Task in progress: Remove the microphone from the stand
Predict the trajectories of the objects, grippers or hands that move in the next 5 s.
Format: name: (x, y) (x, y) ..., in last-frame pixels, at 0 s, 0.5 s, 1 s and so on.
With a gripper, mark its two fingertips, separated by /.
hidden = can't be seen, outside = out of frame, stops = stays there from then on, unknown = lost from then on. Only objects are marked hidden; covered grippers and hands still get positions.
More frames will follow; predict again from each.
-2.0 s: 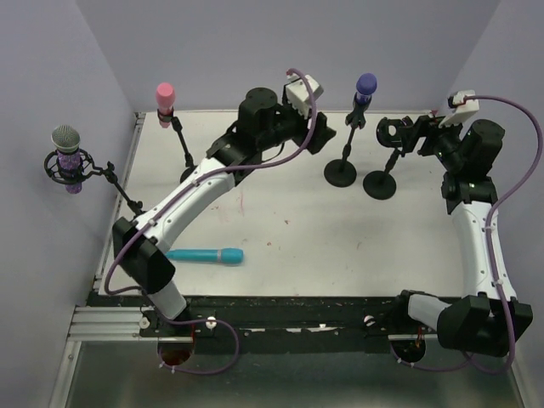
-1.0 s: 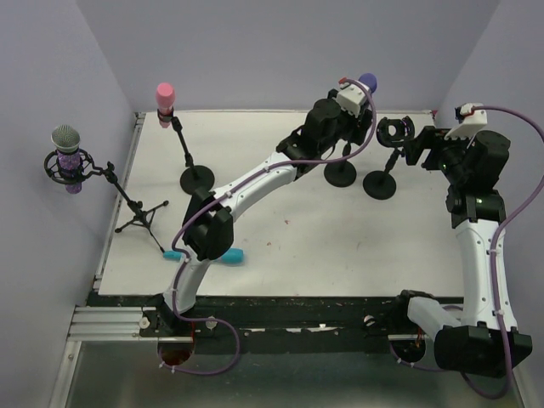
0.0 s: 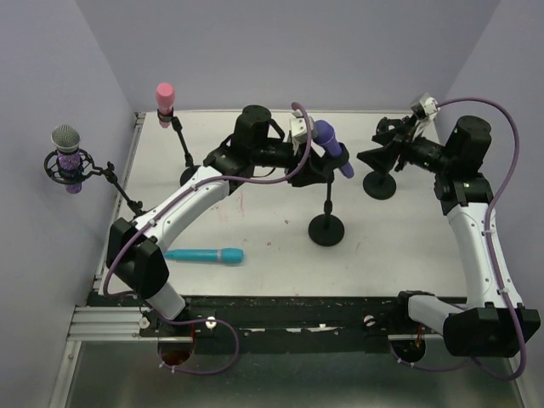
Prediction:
purple microphone: (332, 147) (331, 160) (329, 164) (335, 167) (336, 165) (334, 163) (333, 162) (334, 161) (336, 105) (338, 102) (335, 108)
robot's left gripper: (324, 164)/(328, 178) (320, 164)/(323, 189) (317, 172)/(320, 196) (322, 174)/(327, 199) (322, 177)/(327, 194) (319, 171)/(326, 193) (319, 166)/(322, 187) (321, 176)/(322, 184) (321, 175)/(322, 184) (322, 136)/(330, 164) (325, 128)/(335, 152)
robot's right gripper: (358, 154)/(372, 138) (341, 166)/(351, 143) (334, 174)/(341, 149) (336, 178)/(344, 153) (329, 178)/(335, 154) (327, 167)/(330, 155) (326, 166)/(329, 154) (326, 164)/(329, 153) (325, 111)/(329, 100) (332, 95)/(337, 86) (326, 103)/(328, 95)

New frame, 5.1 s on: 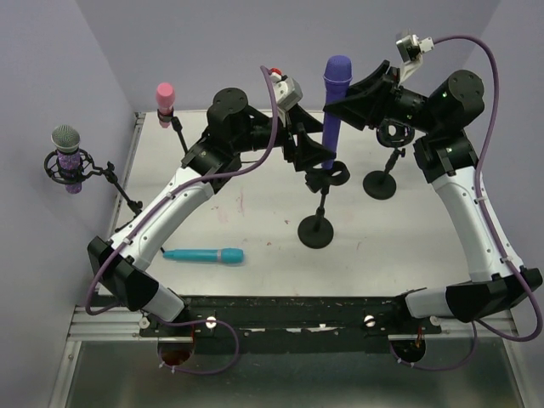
purple microphone: (334, 109) (333, 118) (305, 116) (241, 180) hidden (204, 229) stops
robot's left gripper: (326, 128)/(336, 152) (338, 128)/(344, 144) (325, 131)/(329, 141) (231, 180)/(234, 192) (199, 216)/(198, 226) (195, 226)/(193, 236) (195, 230)/(191, 244) (191, 221)/(186, 238) (251, 186)/(251, 210) (284, 176)/(291, 200) (282, 186)/(289, 208)
robot's right gripper: (326, 104)/(328, 96) (323, 112)/(325, 104) (323, 134)/(328, 112) (336, 174)/(344, 145) (335, 182)/(342, 154) (336, 180)/(343, 153) (333, 179)/(341, 153) (335, 181)/(342, 154) (336, 183)/(343, 155) (314, 183)/(316, 153) (306, 187)/(309, 161)

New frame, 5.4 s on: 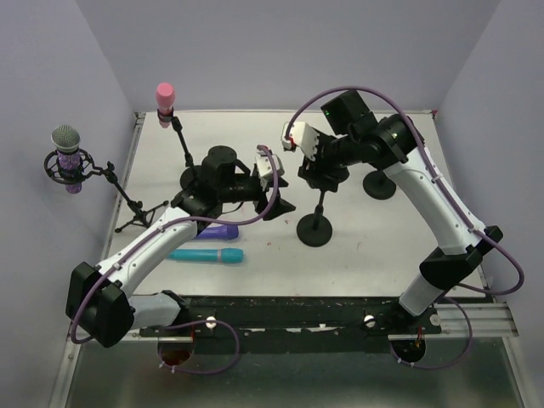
black round-base stand with wide clip: (320, 207) (320, 204) (321, 201) (314, 206) (300, 202) (295, 211) (295, 220) (293, 209) (288, 206) (287, 213) (288, 213)
robot's left gripper: (289, 186)/(296, 208) (303, 188)/(309, 209) (319, 198)/(322, 214) (324, 208)/(325, 212) (294, 201)/(296, 205) (281, 186)/(286, 206) (295, 214)/(292, 231) (292, 213)/(292, 213) (285, 188)/(293, 206) (283, 198)/(281, 215) (290, 219)/(290, 222)
robot's right gripper: (315, 185)/(320, 161) (317, 185)/(322, 169) (319, 182)/(325, 167) (322, 179)/(329, 165) (324, 184)/(333, 175) (330, 198)/(335, 185) (328, 203)/(330, 188) (322, 197)/(328, 185) (320, 197)/(328, 188) (326, 207)/(330, 193) (327, 208)/(330, 194)

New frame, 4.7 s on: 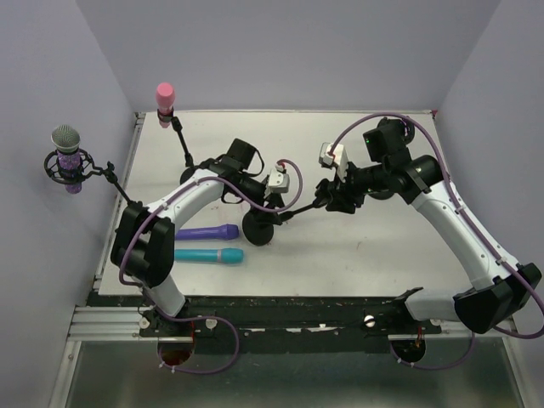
black round-base stand with wide clip: (288, 215) (288, 212) (292, 200) (288, 212) (291, 210) (308, 198) (324, 185) (320, 179) (316, 175) (320, 165) (328, 161)
robot's left gripper: (285, 209)/(283, 223) (290, 212)/(290, 212) (289, 186)/(300, 205) (293, 200)/(291, 213) (293, 215)/(293, 215) (315, 183)/(327, 197) (300, 185)/(315, 208) (274, 182)/(291, 202) (264, 190)/(281, 207) (256, 190)/(273, 206) (226, 180)/(250, 195)
robot's right gripper: (327, 207)/(330, 193) (328, 204)/(333, 191) (324, 198)/(333, 189) (328, 208)/(333, 196) (328, 204)/(335, 193) (335, 166)/(347, 159) (335, 160)/(347, 152) (315, 156)/(326, 146) (304, 172)/(314, 162) (326, 144)/(339, 138) (327, 124)/(352, 112)

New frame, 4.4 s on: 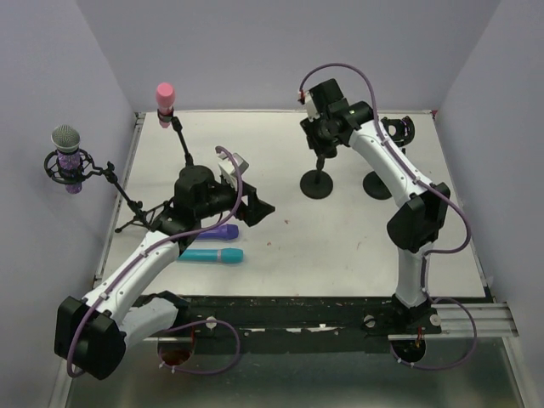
black round-base stand with wide clip: (319, 166) (326, 161) (334, 157) stops
pink microphone: (165, 104) (165, 104) (165, 104) (165, 104) (165, 104) (165, 104) (165, 104) (173, 105) (207, 111) (271, 129) (283, 143)
black round-base stand with thin loop clip: (188, 157) (188, 157) (188, 157) (188, 157) (188, 157) (188, 157) (188, 157) (186, 158) (211, 166) (270, 188) (280, 197)
robot's left gripper: (257, 190)/(274, 207) (239, 185)/(260, 200) (175, 166)/(206, 168) (164, 147)/(190, 145) (188, 142)/(190, 142) (173, 141)/(203, 144) (171, 136)/(197, 138) (184, 131)/(184, 131) (204, 138)/(204, 138) (283, 167)/(283, 167) (274, 173)/(286, 189)
robot's right gripper: (318, 150)/(331, 143) (325, 128)/(350, 117) (333, 113)/(362, 100) (334, 115)/(363, 101) (335, 118)/(363, 104) (337, 124)/(365, 110) (343, 135)/(368, 118) (344, 147)/(367, 131) (348, 151)/(371, 133) (349, 155)/(370, 133) (332, 171)/(344, 143)

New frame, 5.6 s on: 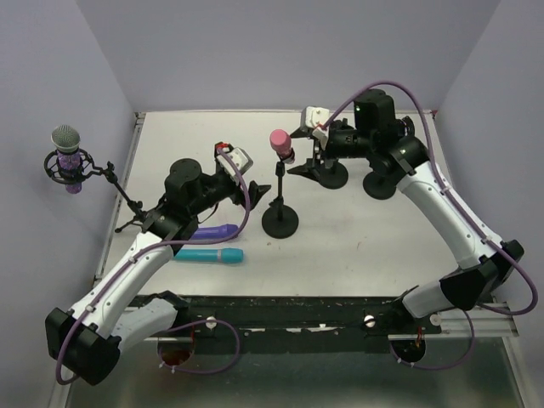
pink microphone: (283, 145) (282, 144) (287, 144) (306, 127) (329, 102) (322, 120) (311, 127) (304, 121) (269, 139) (220, 206) (215, 204)
black round-base stand with thin loop clip: (280, 197) (280, 197) (278, 200) (270, 191) stops
robot's left gripper: (250, 160)/(271, 185) (262, 153)/(278, 174) (281, 158)/(293, 177) (284, 160)/(284, 161) (289, 164)/(293, 170) (286, 136)/(304, 162) (303, 133)/(318, 160) (313, 146)/(318, 156) (252, 120)/(259, 133) (200, 208)/(202, 218) (197, 201)/(199, 211)
robot's right gripper: (287, 170)/(290, 138) (274, 157)/(279, 138) (278, 147)/(285, 135) (287, 142)/(296, 131) (336, 84)/(348, 77) (313, 125)/(318, 115) (306, 133)/(308, 123) (306, 136)/(309, 121) (320, 170)/(328, 139) (323, 187)/(332, 157) (325, 190)/(334, 161)

